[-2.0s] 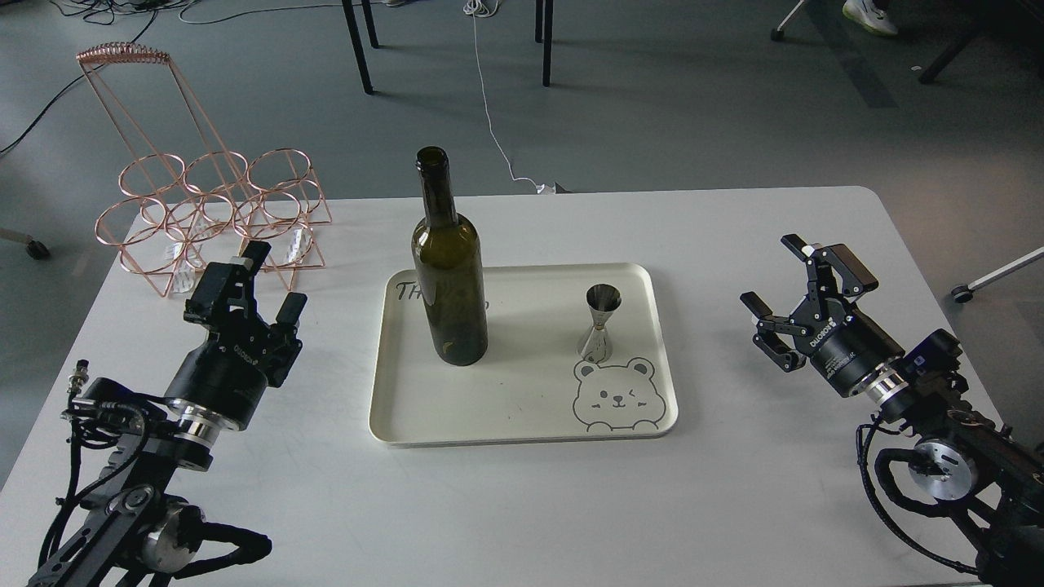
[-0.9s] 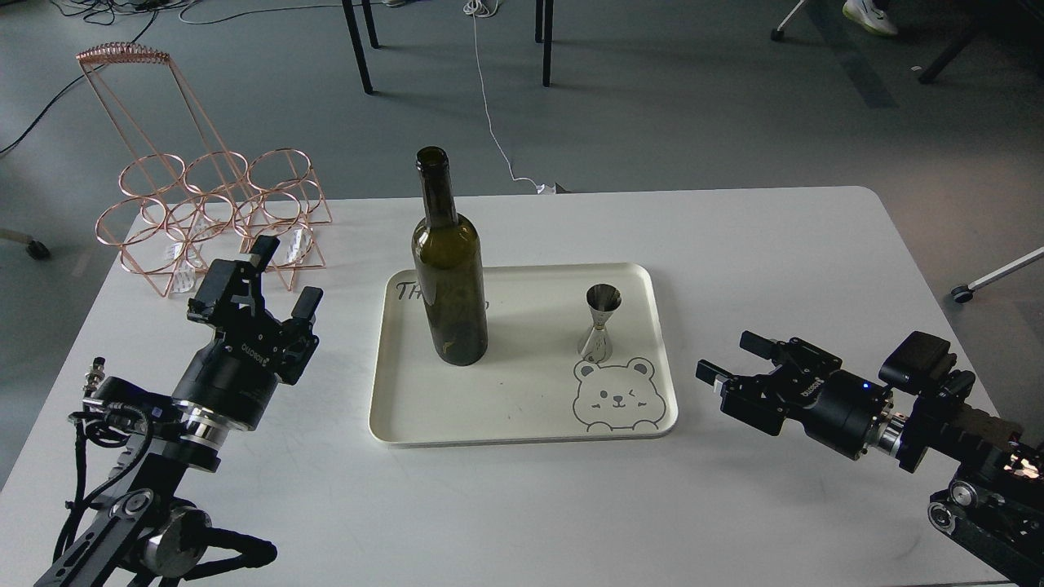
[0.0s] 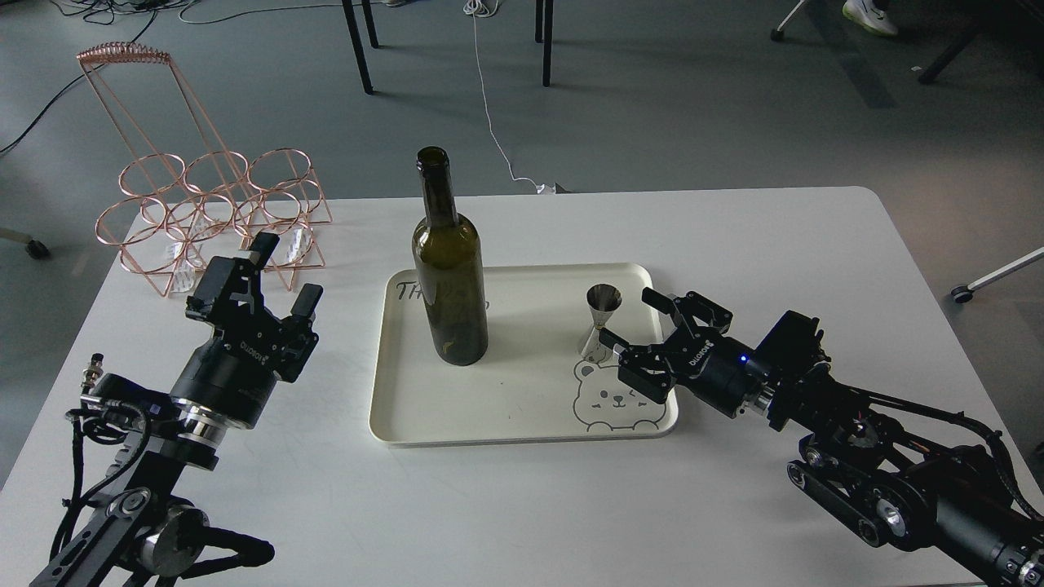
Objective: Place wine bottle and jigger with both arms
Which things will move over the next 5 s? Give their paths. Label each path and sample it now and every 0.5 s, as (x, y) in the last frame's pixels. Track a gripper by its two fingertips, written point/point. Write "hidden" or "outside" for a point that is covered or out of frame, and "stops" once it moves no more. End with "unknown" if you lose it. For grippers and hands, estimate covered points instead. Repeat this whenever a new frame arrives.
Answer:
steel jigger: (599, 323) (599, 323) (589, 316) (674, 253) (792, 264) (803, 298) (799, 305) stops
robot's right gripper: (603, 334)/(641, 297) (586, 327)/(610, 305) (582, 317)/(593, 308) (613, 250)/(626, 241) (777, 248)/(792, 242) (792, 290)/(809, 284) (790, 300)/(811, 291) (780, 311)/(830, 291) (817, 332)/(873, 309) (829, 369)/(883, 341) (846, 236)/(874, 246)

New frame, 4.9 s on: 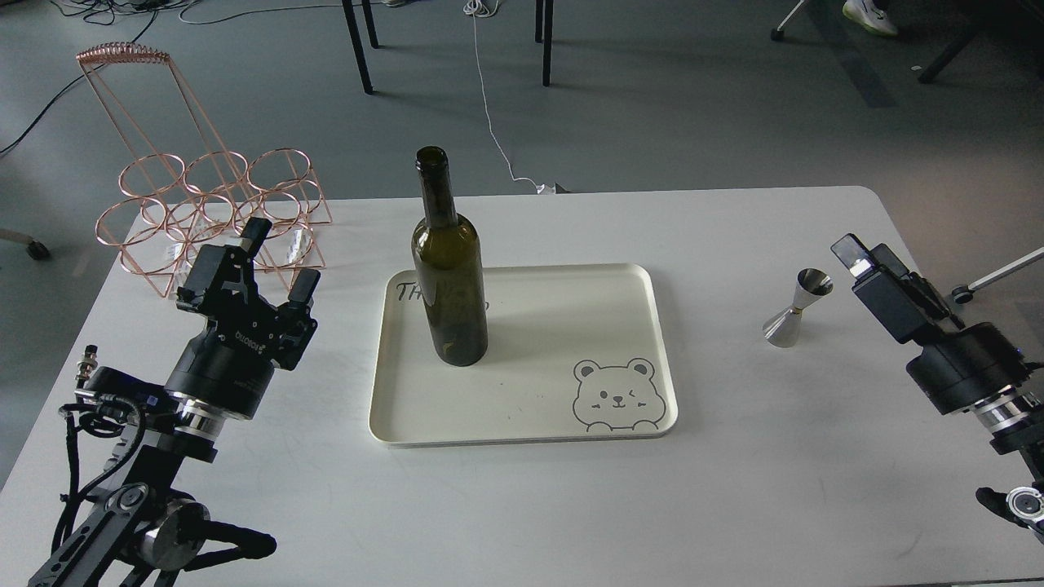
dark green wine bottle: (449, 271) (449, 271) (449, 271) (449, 271) (451, 271) (451, 271) (453, 272) (457, 273) (443, 189) (296, 118) (236, 95)
robot's left gripper: (259, 224)/(310, 271) (220, 196)/(276, 241) (302, 237)/(294, 250) (343, 260)/(302, 231) (448, 231)/(403, 173) (487, 222)/(443, 170) (494, 209)/(457, 169) (482, 181)/(477, 175) (474, 91)/(468, 84) outside outside
robot's right gripper: (835, 264)/(869, 266) (899, 40)/(840, 106) (816, 90)/(761, 153) (816, 93)/(762, 155) (818, 97)/(764, 158) (820, 95)/(766, 157) (820, 96)/(766, 157) (818, 97)/(765, 159) (817, 103)/(764, 164) stops

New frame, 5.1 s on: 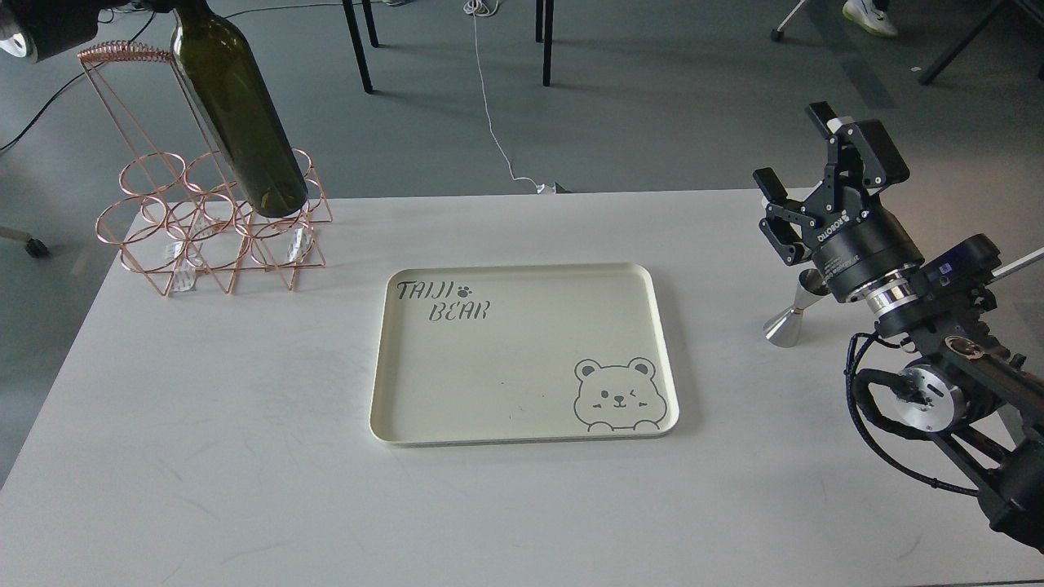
dark green wine bottle: (233, 96) (226, 105) (231, 110) (234, 117) (238, 126) (238, 136) (238, 149) (241, 165) (249, 182) stops
robot's left gripper: outside outside outside outside outside outside (218, 23)/(204, 19) (222, 45)/(208, 42) (229, 71)/(215, 68) (241, 81)/(209, 75) (248, 79)/(189, 67)

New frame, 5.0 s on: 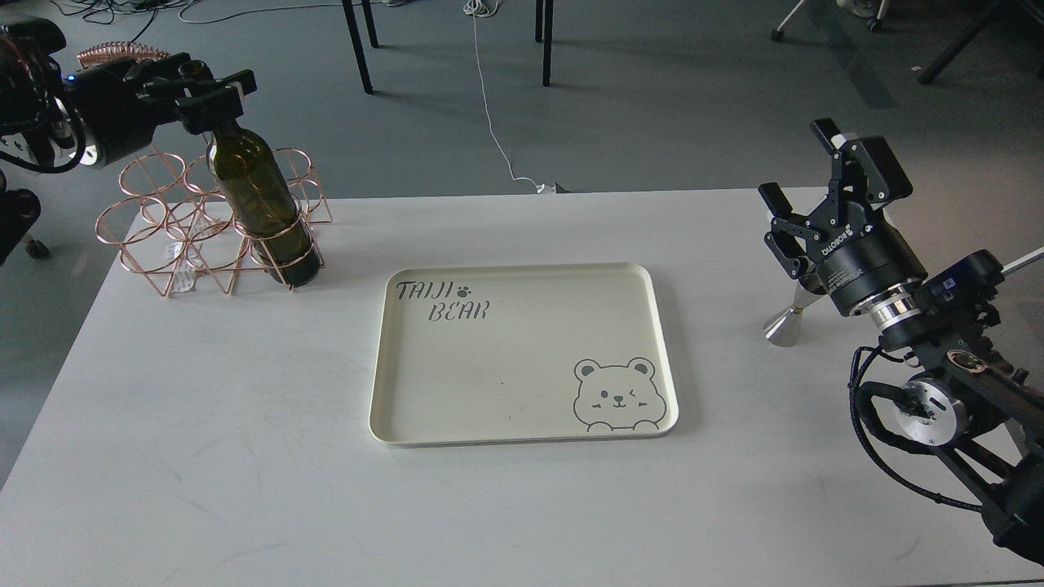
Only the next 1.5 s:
robot's left gripper: (248, 78)/(189, 66) outside outside/(347, 6) (324, 145)/(375, 198)
robot's right gripper: (821, 124)/(770, 183) (826, 119)/(773, 177) (812, 119)/(754, 176) (794, 165)/(739, 216)

